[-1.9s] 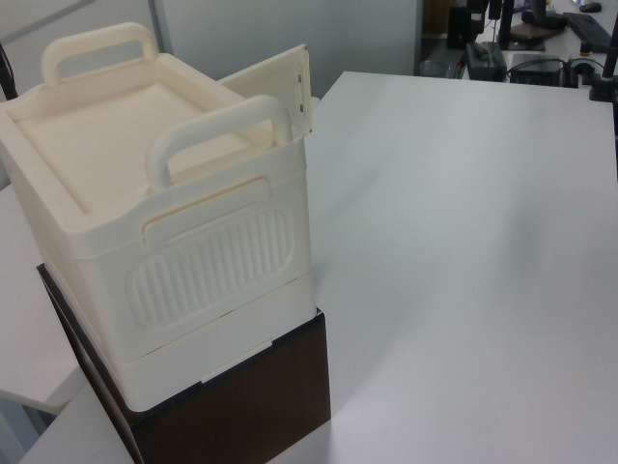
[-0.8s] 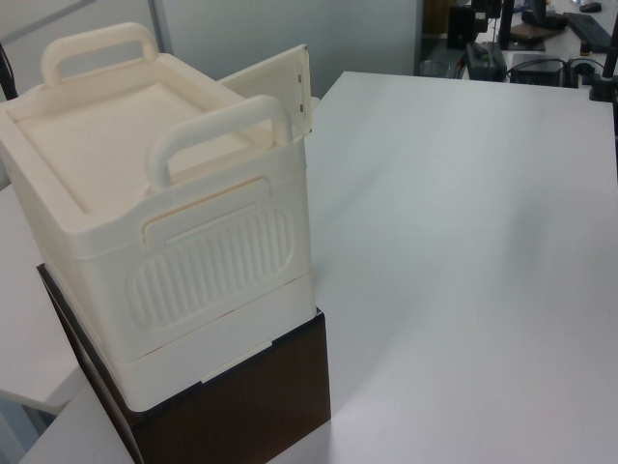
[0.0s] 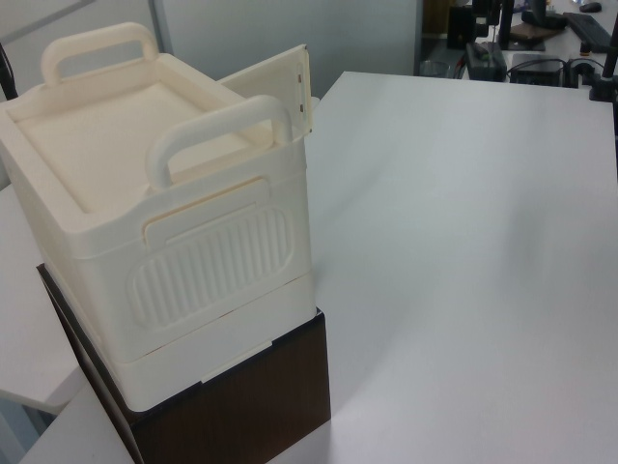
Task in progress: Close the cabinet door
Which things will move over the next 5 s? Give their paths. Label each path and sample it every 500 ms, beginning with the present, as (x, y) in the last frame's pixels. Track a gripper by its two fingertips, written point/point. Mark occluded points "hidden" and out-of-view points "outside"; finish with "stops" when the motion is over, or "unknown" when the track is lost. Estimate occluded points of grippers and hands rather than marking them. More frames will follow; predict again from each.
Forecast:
cream plastic cabinet door: (255, 114) (255, 114) (255, 114) (255, 114) (255, 114) (255, 114) (255, 114) (273, 125) (283, 139) (283, 146) (279, 153)
gripper: (496, 24)/(484, 36) (491, 34)/(488, 37) (466, 40)/(466, 40) (416, 27)/(416, 27) (355, 15)/(354, 15) (303, 20)/(302, 20) (283, 40)/(282, 39) (313, 84)/(313, 84) (332, 110)/(331, 110) (334, 124)/(334, 125) (336, 141)/(336, 141)

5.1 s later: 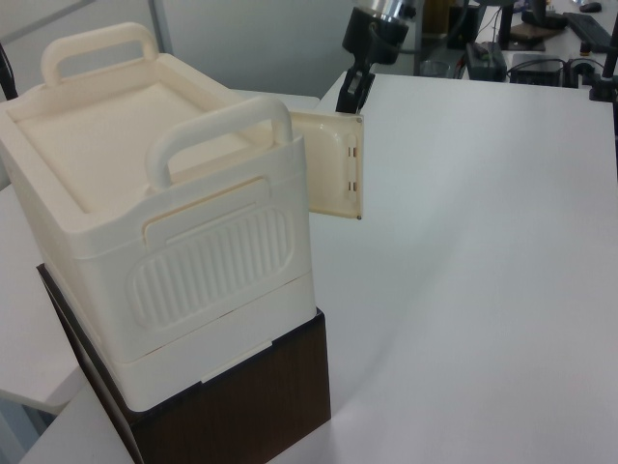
cream plastic cabinet door: (278, 155) (270, 161) (261, 167) (252, 171) (247, 173) (242, 174) stops
gripper: (336, 147)/(336, 147) (333, 173)/(333, 173) (316, 200)/(315, 200) (302, 218)/(302, 219) (289, 227)/(288, 227) (285, 233)/(284, 234) (278, 235)/(277, 236) (285, 225)/(285, 225) (373, 162)/(372, 163) (462, 91)/(456, 103) (493, 48)/(479, 67)

